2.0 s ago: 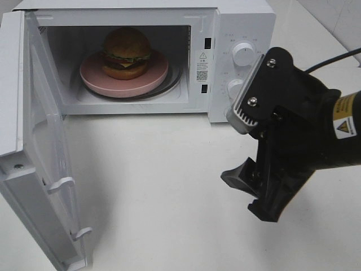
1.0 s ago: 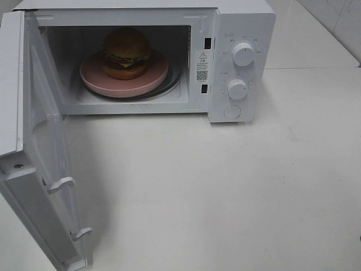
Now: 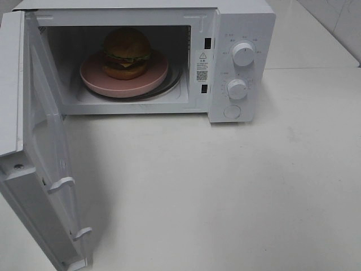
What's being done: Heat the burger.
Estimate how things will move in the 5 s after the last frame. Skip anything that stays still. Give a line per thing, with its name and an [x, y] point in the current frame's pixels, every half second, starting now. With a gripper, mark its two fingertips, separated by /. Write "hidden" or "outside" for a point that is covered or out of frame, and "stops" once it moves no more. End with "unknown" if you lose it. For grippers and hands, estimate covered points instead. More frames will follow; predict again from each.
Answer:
white microwave door: [38, 142] [38, 142] [38, 142] [38, 142] [38, 142] [38, 142] [38, 142] [38, 142] [38, 142] [52, 137] [89, 113]
left gripper: outside outside outside outside outside outside outside outside outside [18, 95]/[21, 104] [54, 88]/[56, 95]

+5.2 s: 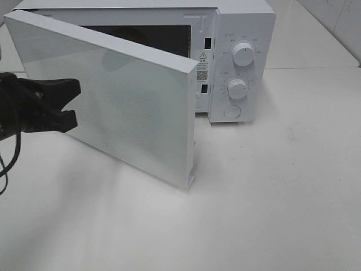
white microwave door: [109, 98] [114, 85] [120, 72] [120, 71] stops
left gripper: [78, 83]/[80, 90] [112, 69]/[114, 74] [146, 54]/[148, 59] [167, 54]/[171, 57] [170, 53]/[174, 56] [154, 65]/[157, 69] [115, 82]/[115, 88] [75, 100]/[74, 107] [52, 111]/[49, 119] outside outside

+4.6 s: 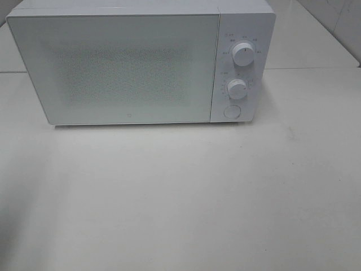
right gripper: outside outside outside outside outside outside outside outside outside [351, 52]/[360, 52] [330, 77]/[360, 79]

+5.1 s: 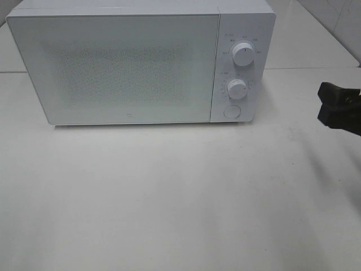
right gripper: [323, 85]/[360, 88] [282, 107]/[342, 109] [254, 109]/[325, 113] [241, 98]/[307, 102] [229, 93]/[285, 95] [220, 82]/[270, 84] [221, 84]/[266, 85] [224, 88]/[262, 88] [227, 88]/[252, 89] [230, 85]/[246, 92] [233, 81]/[242, 97]

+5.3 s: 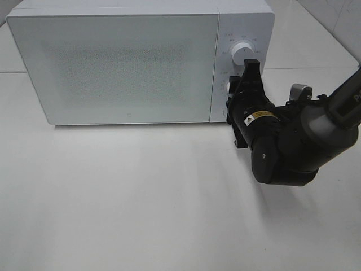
right gripper: [236, 80]/[239, 99] [240, 80]/[235, 98] [240, 80]/[235, 98] [238, 79]/[234, 100] [234, 75]/[233, 104] [224, 73]/[240, 111] [221, 85]/[252, 115] [250, 127]/[283, 133] [280, 168]/[313, 151] outside outside

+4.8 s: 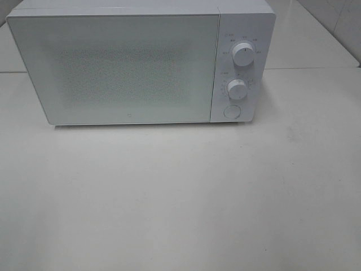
right gripper: outside outside outside outside outside outside outside outside [356, 50]/[360, 57] [337, 71]/[354, 74] [294, 93]/[339, 96]

